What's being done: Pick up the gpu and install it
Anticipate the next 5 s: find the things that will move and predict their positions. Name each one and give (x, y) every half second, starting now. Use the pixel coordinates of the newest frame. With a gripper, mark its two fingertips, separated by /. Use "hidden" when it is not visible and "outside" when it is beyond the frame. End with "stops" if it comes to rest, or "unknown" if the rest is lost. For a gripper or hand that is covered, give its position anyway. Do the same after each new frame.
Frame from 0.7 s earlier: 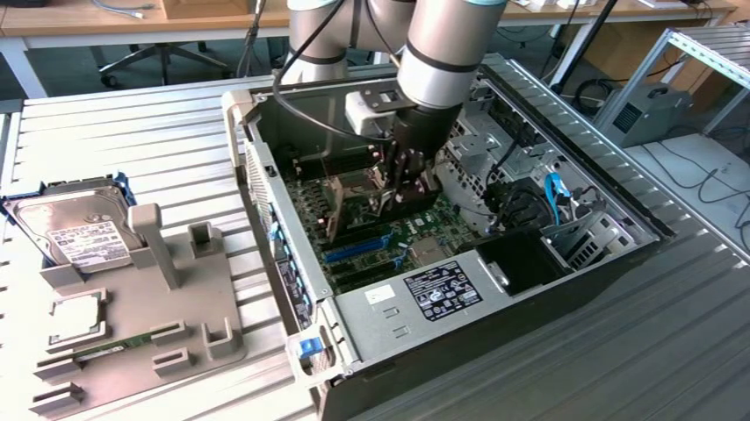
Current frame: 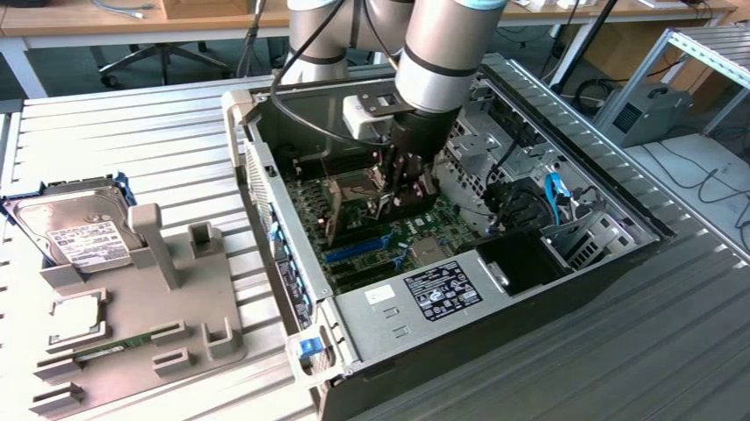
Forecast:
graphics card: (381, 212) (382, 215) (381, 218) (380, 220) (379, 222) (377, 223) (375, 225) (371, 228) (366, 230) (362, 232) (357, 233)
gripper: (448, 204)/(452, 212) (449, 208)/(454, 216) (450, 212)/(454, 220) (448, 214)/(452, 222) (446, 214)/(451, 223) (445, 215)/(450, 224) (444, 216)/(448, 225) (440, 217)/(444, 226) (433, 219)/(437, 227) (429, 221)/(433, 230) (422, 224)/(426, 233)

